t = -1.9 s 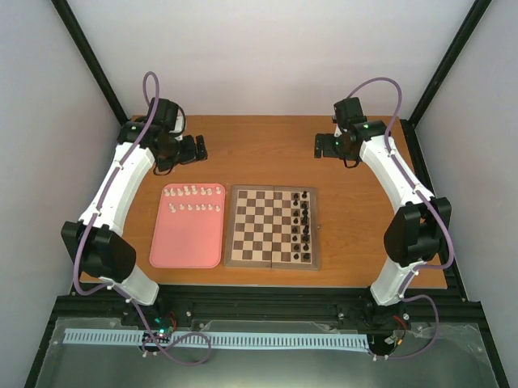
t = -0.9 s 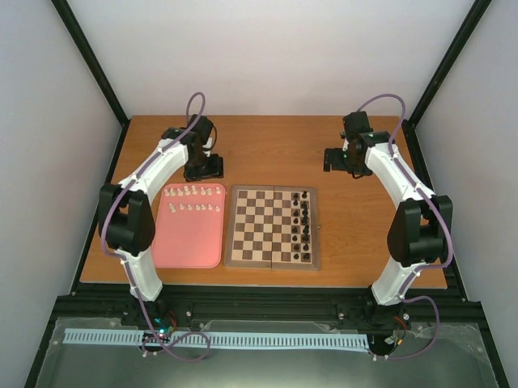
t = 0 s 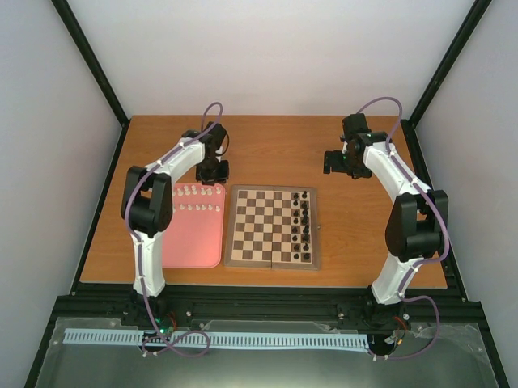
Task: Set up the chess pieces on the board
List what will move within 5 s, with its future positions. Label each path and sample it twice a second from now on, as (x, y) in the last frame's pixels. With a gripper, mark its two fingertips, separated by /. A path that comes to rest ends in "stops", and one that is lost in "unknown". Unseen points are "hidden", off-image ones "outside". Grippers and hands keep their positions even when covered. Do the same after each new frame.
white chess rook: (218, 190) (218, 190) (218, 190) (218, 190) (218, 191) (230, 184) (238, 184) (240, 187) (242, 192) stops
robot's left gripper: (215, 185)/(224, 184) (214, 186)/(223, 186) (215, 190)/(222, 190) (218, 188)/(220, 188) (217, 190)/(220, 190) (230, 180)/(232, 180) (240, 181)/(242, 181) (241, 185)/(244, 185) (243, 190)/(245, 190) stops

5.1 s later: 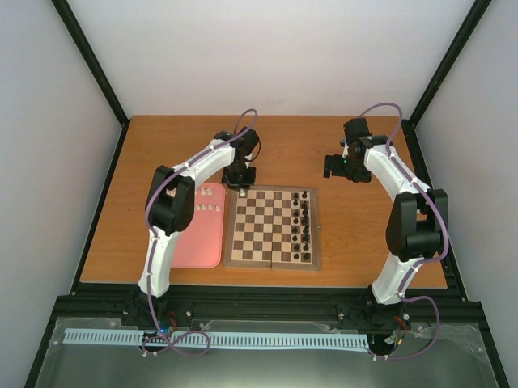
white chess pawn: (218, 208) (218, 208) (218, 208) (218, 208) (218, 208) (218, 208) (218, 208) (224, 189) (236, 180) (251, 186) (252, 190)
robot's left gripper: (241, 191)/(247, 191) (235, 190)/(248, 192) (222, 175)/(235, 175) (215, 201)/(223, 201) (215, 203)/(224, 203) (214, 208)/(221, 207) (216, 209)/(218, 208) (217, 200)/(218, 200) (246, 178)/(247, 178) (252, 187)/(254, 187) (253, 190)/(254, 190)

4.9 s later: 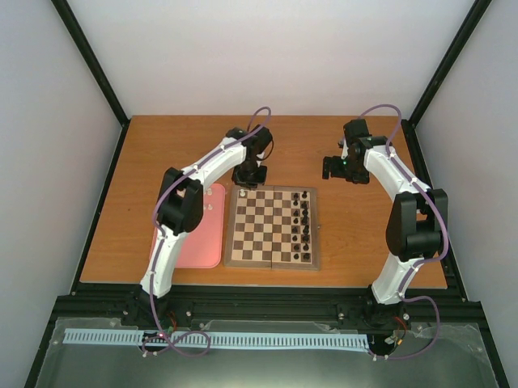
robot's left gripper: (253, 190)/(254, 190) (253, 191)/(254, 191) (252, 192)/(253, 192) (250, 194)/(253, 194) (250, 194)/(254, 195) (249, 193)/(256, 194) (248, 187)/(259, 189) (227, 168)/(243, 170) (198, 193)/(208, 192) (205, 199)/(214, 199) (208, 203)/(215, 202)

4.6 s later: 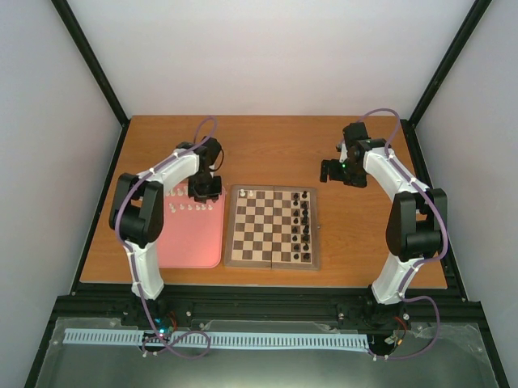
white chess pawn: (210, 207) (210, 207) (210, 207) (210, 207) hidden hidden hidden (251, 201) stops
robot's left gripper: (207, 202)/(215, 201) (207, 204)/(215, 203) (209, 207)/(214, 206) (211, 207)/(213, 207) (242, 193)/(243, 194) (249, 204)/(251, 204) stops

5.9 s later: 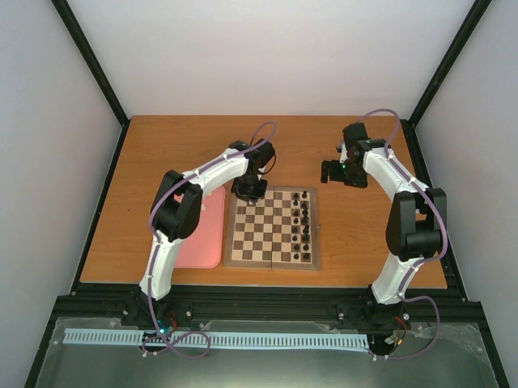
robot's left gripper: (248, 201)/(253, 202) (247, 200)/(254, 202) (246, 182)/(259, 185) (192, 167)/(210, 165) (197, 182)/(209, 180) (205, 188)/(216, 187) (207, 190)/(218, 190) (206, 192)/(217, 192) (206, 194)/(216, 194) (208, 194)/(215, 194) (211, 194)/(213, 194)

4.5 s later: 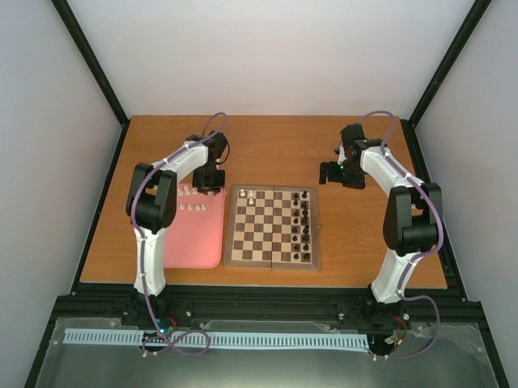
white chess knight: (209, 192) hidden hidden hidden hidden hidden hidden hidden hidden hidden (240, 202)
robot's left gripper: (208, 194)/(215, 194) (211, 194)/(213, 194) (211, 193)/(212, 193) (217, 195)/(218, 195) (224, 197)/(225, 197) (237, 204)/(237, 204) (239, 203)/(240, 204) stops

